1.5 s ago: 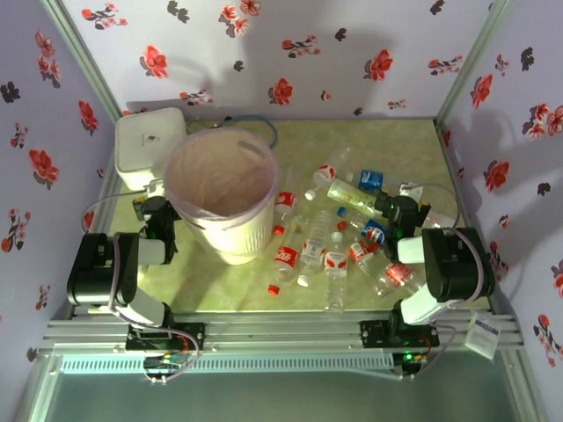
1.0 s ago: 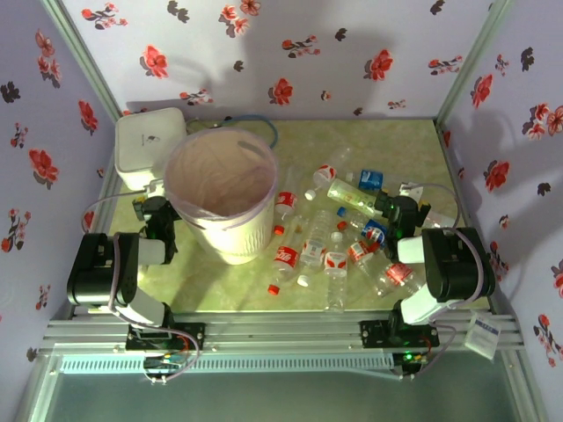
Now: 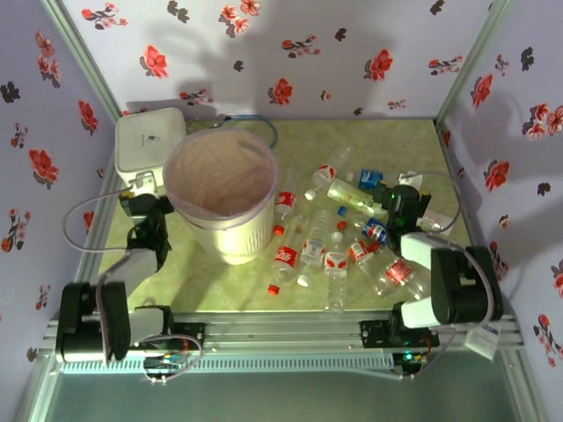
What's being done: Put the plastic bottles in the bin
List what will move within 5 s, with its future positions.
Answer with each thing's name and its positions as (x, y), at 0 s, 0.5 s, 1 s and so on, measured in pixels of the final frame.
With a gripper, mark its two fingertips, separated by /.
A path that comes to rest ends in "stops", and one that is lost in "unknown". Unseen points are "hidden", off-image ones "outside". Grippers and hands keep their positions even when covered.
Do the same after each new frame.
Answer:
clear bottle with red cap and thin red band: (422, 215) (422, 215) (421, 215) (421, 213) (426, 204) (413, 184) (365, 159) (318, 150) (291, 142) (264, 133) hidden
robot's left gripper: (133, 190)/(166, 182) (92, 198)/(129, 180) (82, 172)/(124, 156) (106, 158)/(144, 150) (144, 149)/(176, 144) (236, 119)/(271, 133) (307, 133)/(334, 155) (323, 147)/(341, 163) (328, 147)/(338, 155) (290, 129)/(301, 135) (214, 153)/(227, 158)
robot's right gripper: (388, 184)/(418, 192) (432, 181)/(454, 207) (438, 201)/(441, 231) (436, 211)/(436, 234) (445, 205)/(446, 219) (444, 179)/(446, 192) (371, 127)/(375, 134) (334, 129)/(338, 132) (333, 125)/(343, 130) (379, 134)/(407, 148) (382, 163)/(411, 179)

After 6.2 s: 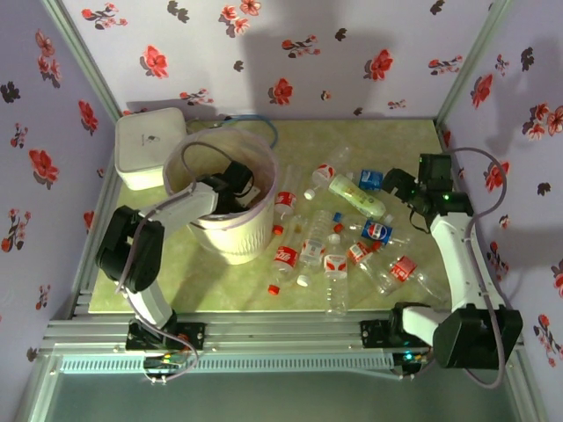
blue-label bottle with white cap: (381, 182) (381, 182) (381, 182) (382, 182) (395, 172) (379, 159) (342, 149) (327, 148) (321, 145) (310, 142) (294, 134)
robot's left gripper: (237, 219)/(245, 224) (225, 196)/(252, 212) (212, 172)/(242, 190) (210, 164)/(242, 186) (214, 158)/(246, 182) (240, 142)/(270, 165) (292, 147)/(316, 167) (311, 149)/(330, 165) (310, 142)/(332, 158) (317, 147)/(330, 156) (300, 140)/(313, 147)
robot's right gripper: (392, 182)/(420, 200) (399, 186)/(413, 214) (398, 179)/(401, 205) (395, 173)/(397, 196) (404, 174)/(405, 189) (419, 137)/(422, 152) (345, 122)/(352, 126) (325, 123)/(331, 127) (317, 121)/(322, 124) (316, 119)/(321, 122) (332, 128)/(351, 133)

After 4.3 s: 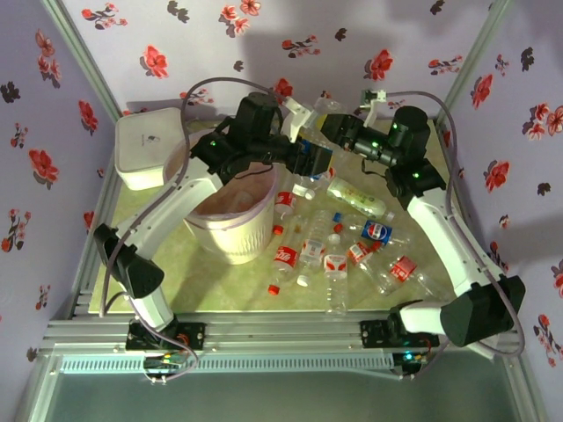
blue-label bottle with white cap: (317, 145) (301, 137) (259, 128) (225, 189) hidden hidden hidden hidden hidden hidden hidden
robot's left gripper: (316, 146)/(332, 157) (312, 146)/(325, 155) (258, 132)/(273, 140) (225, 183)/(241, 190) (230, 207)/(244, 213) (232, 216)/(246, 222) (224, 200)/(252, 212) (215, 169)/(247, 183) (209, 173)/(242, 187) stops
robot's right gripper: (317, 120)/(321, 123) (318, 122)/(332, 128) (346, 141)/(369, 149) (364, 165)/(387, 181) (378, 173)/(399, 194) (389, 191)/(402, 220) (397, 198)/(411, 228) (407, 231)/(427, 260) (407, 258)/(419, 290) (416, 265)/(421, 295) (420, 270)/(421, 294)

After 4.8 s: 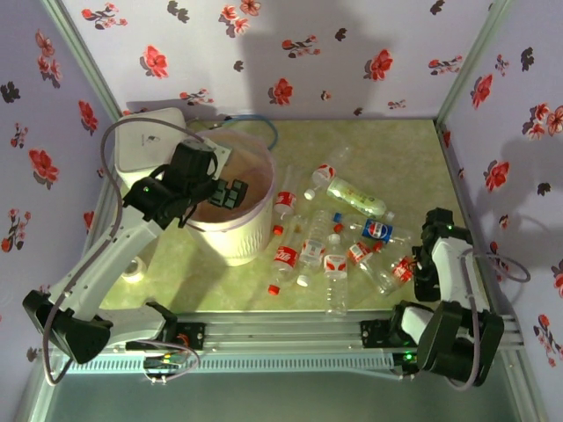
red-label cola bottle: (411, 273) (413, 275) (422, 253) (414, 193) (341, 120) (304, 119) (292, 117) (281, 115) (259, 107) (232, 159) (217, 198)
robot's left gripper: (206, 172)/(240, 185) (207, 169)/(241, 182) (205, 158)/(240, 171) (213, 137)/(245, 149) (258, 126)/(284, 137) (286, 136)/(307, 147) (283, 124)/(300, 132) (282, 122)/(292, 126) (259, 105)/(272, 110) (222, 163)/(238, 168) (216, 193)/(231, 199)
robot's right gripper: (420, 265)/(423, 294) (427, 268)/(428, 287) (441, 247)/(441, 262) (427, 183)/(428, 196) (346, 105)/(350, 112) (303, 106)/(306, 107) (287, 106)/(288, 106) (286, 101)/(289, 102) (352, 102)/(367, 112) (367, 153)/(383, 173) (373, 168)/(394, 189)

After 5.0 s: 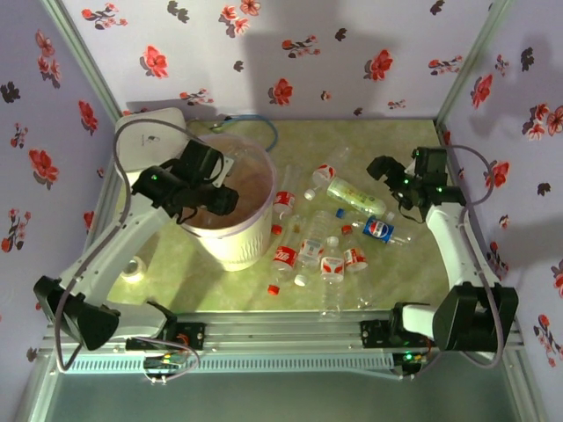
white-capped bottle with red and white label: (328, 171) (328, 171) (328, 171) (328, 171) (328, 171) (326, 171) (335, 165) (341, 155) (334, 132) (301, 126) (291, 121)
white bin with plastic liner: (223, 200) (229, 190) (235, 181) stops
robot's left gripper: (216, 194)/(232, 200) (228, 198)/(243, 204) (232, 191)/(251, 196) (229, 176)/(261, 188) (217, 157)/(253, 172) (211, 157)/(249, 172) (211, 158)/(248, 173) (219, 136)/(259, 150) (265, 129)/(298, 147) (280, 126)/(311, 142) (282, 123)/(299, 130)
robot's right gripper: (373, 169)/(394, 189) (374, 183)/(396, 204) (376, 184)/(398, 205) (356, 160)/(377, 181) (336, 152)/(356, 170) (329, 148)/(347, 163) (332, 153)/(344, 163) (354, 129)/(365, 141) (337, 97)/(345, 105) (298, 91)/(303, 96) (293, 88)/(298, 93)

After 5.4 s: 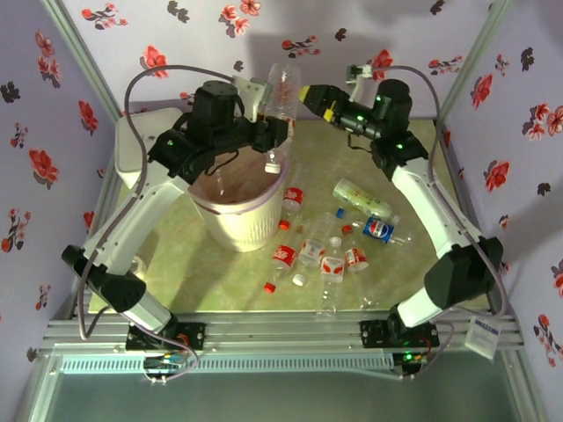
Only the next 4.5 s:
white-capped bottle with red and white label: (281, 116) (242, 154) (227, 187) hidden hidden hidden (237, 198) stops
red-label cola bottle: (294, 195) (294, 195) (294, 195) (294, 195) (294, 195) (294, 195) (294, 195) (296, 192) (298, 188) (320, 147)
robot's left gripper: (271, 119)/(286, 124) (226, 140)/(241, 146) (223, 185)/(236, 191) (232, 197)/(244, 201) (227, 192)/(247, 198) (226, 155)/(258, 165) (214, 148)/(251, 161) (213, 152)/(250, 166) (217, 154)/(254, 169) (252, 130)/(287, 149)
robot's right gripper: (301, 93)/(314, 102) (343, 123)/(362, 136) (350, 143)/(374, 155) (362, 153)/(387, 167) (362, 164)/(388, 179) (357, 179)/(379, 191) (299, 173)/(324, 186) (289, 172)/(309, 184) (304, 164)/(314, 171) (335, 108)/(344, 114)

